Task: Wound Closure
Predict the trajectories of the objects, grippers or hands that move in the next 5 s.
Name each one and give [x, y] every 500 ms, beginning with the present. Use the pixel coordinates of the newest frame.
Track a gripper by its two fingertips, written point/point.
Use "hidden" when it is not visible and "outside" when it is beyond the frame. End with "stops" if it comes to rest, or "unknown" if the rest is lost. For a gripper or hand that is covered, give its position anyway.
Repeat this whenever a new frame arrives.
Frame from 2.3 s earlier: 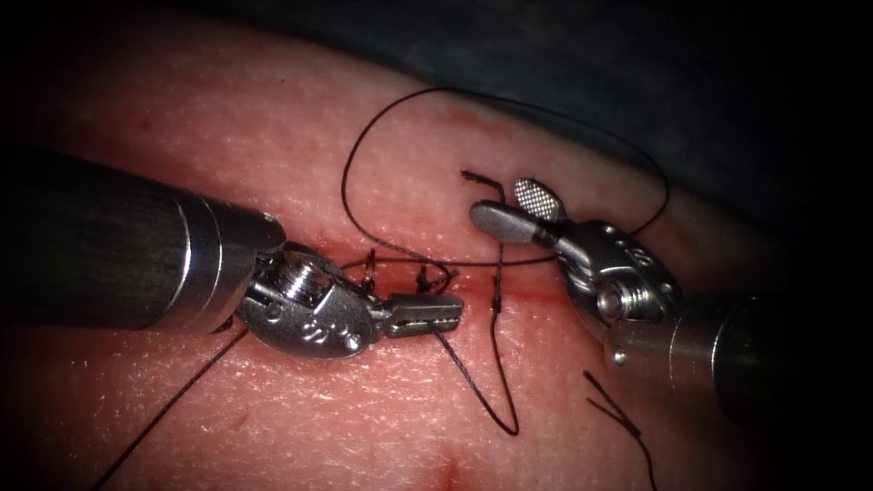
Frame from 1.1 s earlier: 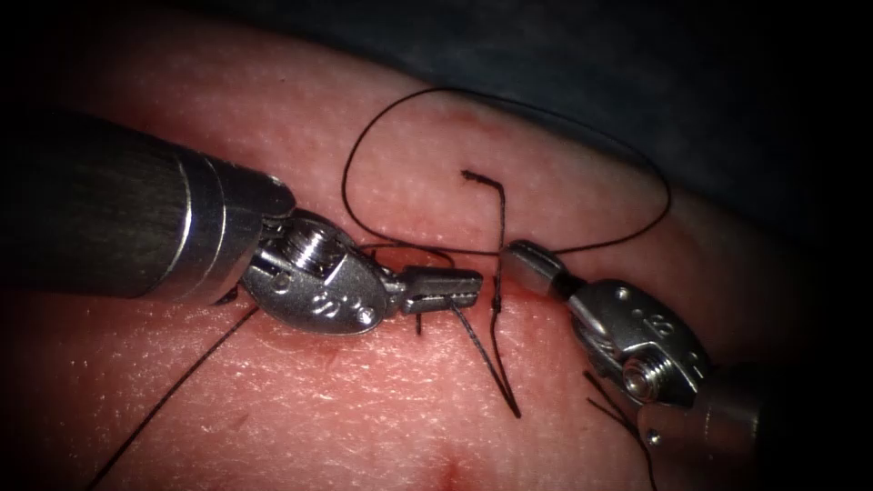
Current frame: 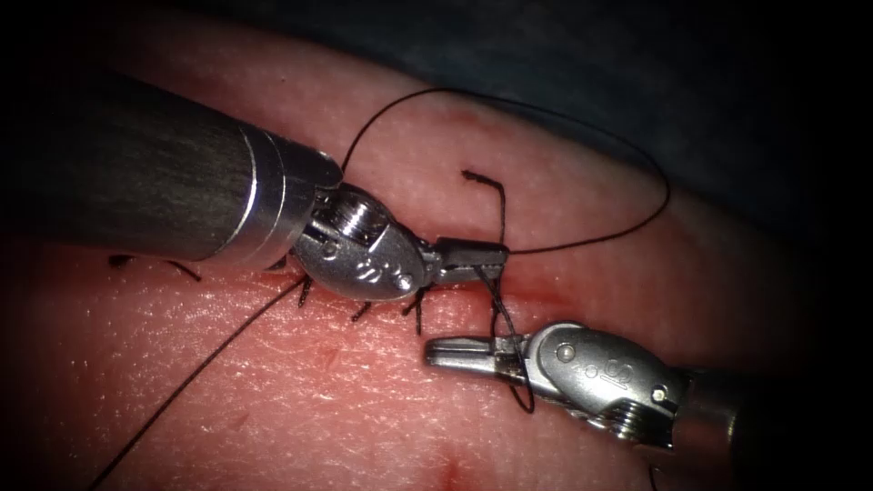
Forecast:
black suture thread: [428, 248] [428, 252] [427, 256] [424, 258] [423, 252] [423, 246] [425, 240] [426, 234] stops
left gripper: [507, 251]/[502, 271] [510, 274]/[505, 292] [511, 297]/[507, 311] [513, 320]/[511, 335] [506, 305]/[504, 322] [504, 282]/[502, 299] [508, 249]/[507, 265] [503, 228]/[502, 245] [501, 230]/[499, 247] [499, 231]/[497, 249] [496, 223]/[494, 243]
right gripper: [424, 359]/[427, 345] [429, 349]/[433, 334] [436, 340]/[440, 324] [438, 280]/[447, 263] [455, 268]/[489, 234] [473, 252]/[525, 206] [485, 232]/[539, 188] [480, 225]/[537, 184] [466, 209]/[525, 170] [467, 199]/[511, 168] [483, 199]/[494, 187]

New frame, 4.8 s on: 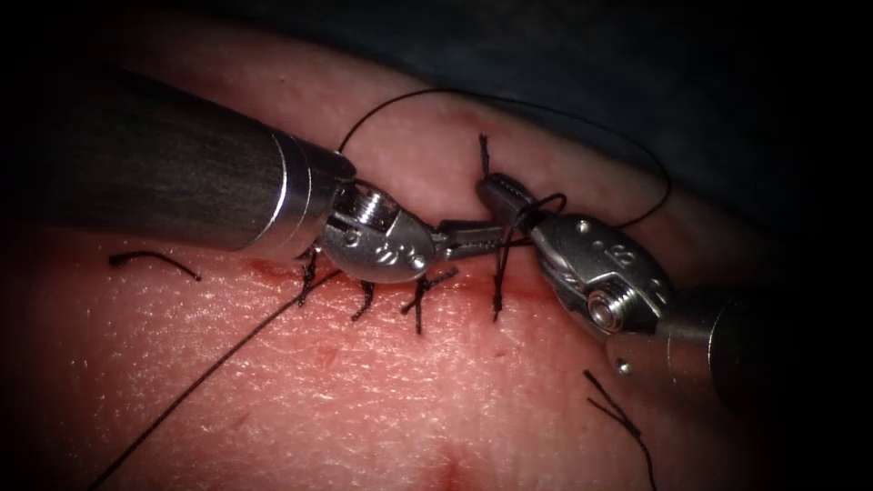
black suture thread: [426, 230] [423, 232] [415, 218] [408, 205] [411, 198] [417, 194] stops
left gripper: [502, 228]/[501, 245] [483, 214]/[480, 237] [485, 146]/[481, 168] [487, 78]/[481, 98] [494, 50]/[489, 69] [503, 33]/[499, 50] [504, 25]/[499, 40] [491, 31]/[486, 46] [479, 37]/[473, 52] outside outside
right gripper: [479, 188]/[490, 176] [492, 221]/[502, 209] [491, 282]/[499, 269] [490, 344]/[497, 329] [481, 390]/[489, 375] [469, 432]/[480, 418] [464, 452]/[479, 430] [466, 440]/[489, 397] [469, 428]/[499, 364] [491, 397]/[526, 333] [513, 366]/[552, 301]

